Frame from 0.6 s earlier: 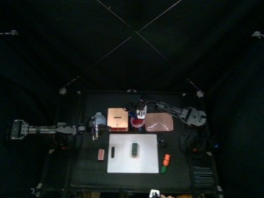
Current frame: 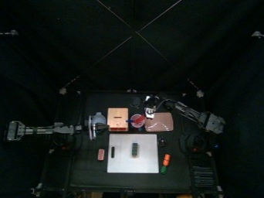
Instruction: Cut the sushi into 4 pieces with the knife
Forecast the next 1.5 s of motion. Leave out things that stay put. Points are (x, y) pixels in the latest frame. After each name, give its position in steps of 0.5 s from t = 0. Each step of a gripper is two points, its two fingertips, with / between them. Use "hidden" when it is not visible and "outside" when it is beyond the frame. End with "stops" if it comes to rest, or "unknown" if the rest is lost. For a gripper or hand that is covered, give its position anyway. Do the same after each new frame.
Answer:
red knife: (142, 118) (140, 127) (138, 131) (135, 133)
robot's left gripper: (108, 126)/(108, 127) (107, 124)/(107, 128) (115, 128)/(115, 138) (123, 131)/(123, 140)
robot's right gripper: (146, 115)/(146, 115) (146, 128)/(146, 127) (142, 134)/(142, 133) (141, 135)/(141, 135)

